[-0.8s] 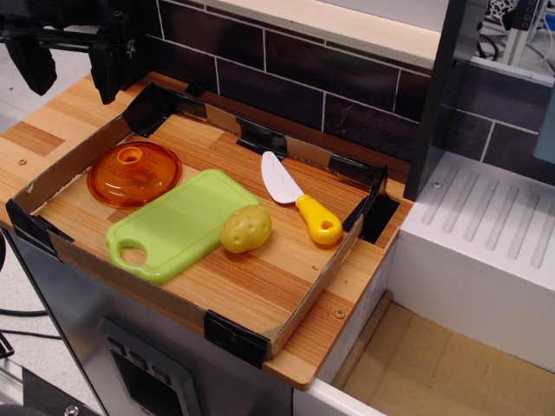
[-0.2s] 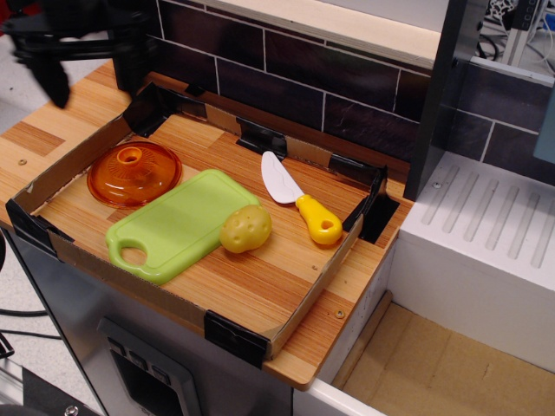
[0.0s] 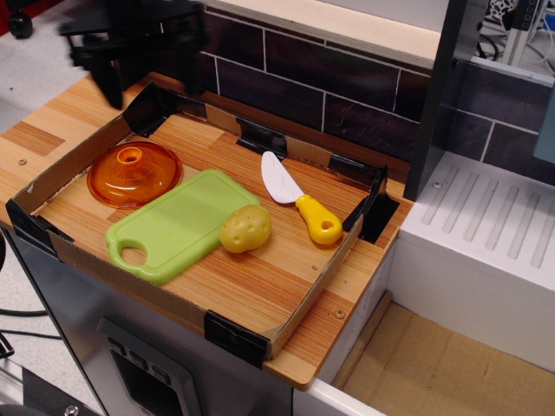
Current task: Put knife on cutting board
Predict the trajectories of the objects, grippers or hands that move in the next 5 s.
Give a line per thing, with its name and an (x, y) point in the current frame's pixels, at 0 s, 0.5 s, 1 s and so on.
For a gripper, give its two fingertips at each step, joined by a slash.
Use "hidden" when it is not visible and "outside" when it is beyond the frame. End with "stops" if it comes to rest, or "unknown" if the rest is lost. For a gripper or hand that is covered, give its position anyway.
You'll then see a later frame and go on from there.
toy knife with yellow handle: (301, 199) (301, 199) (301, 199) (301, 199) (301, 199) (301, 199) (301, 199) (304, 197) (307, 195) (283, 154) (238, 98)
black robot gripper: (116, 107)/(192, 94) (207, 134)/(271, 109) (275, 160)/(329, 128) (310, 186)/(355, 153) (314, 197)/(356, 166) (308, 208)/(349, 180) (301, 224)/(344, 198) (307, 226)/(342, 204) (315, 219)/(336, 203) (288, 171)/(309, 157) (241, 114)/(258, 101)

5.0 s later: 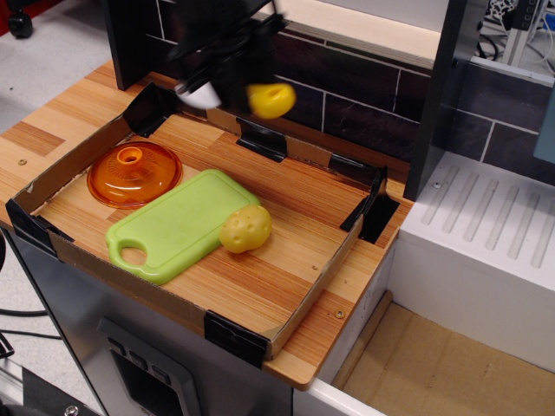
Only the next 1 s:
toy knife with yellow handle: (238, 98) (179, 119) (172, 158)
black robot gripper: (241, 114)/(258, 101) (197, 132)/(200, 115) (198, 165)/(196, 148)

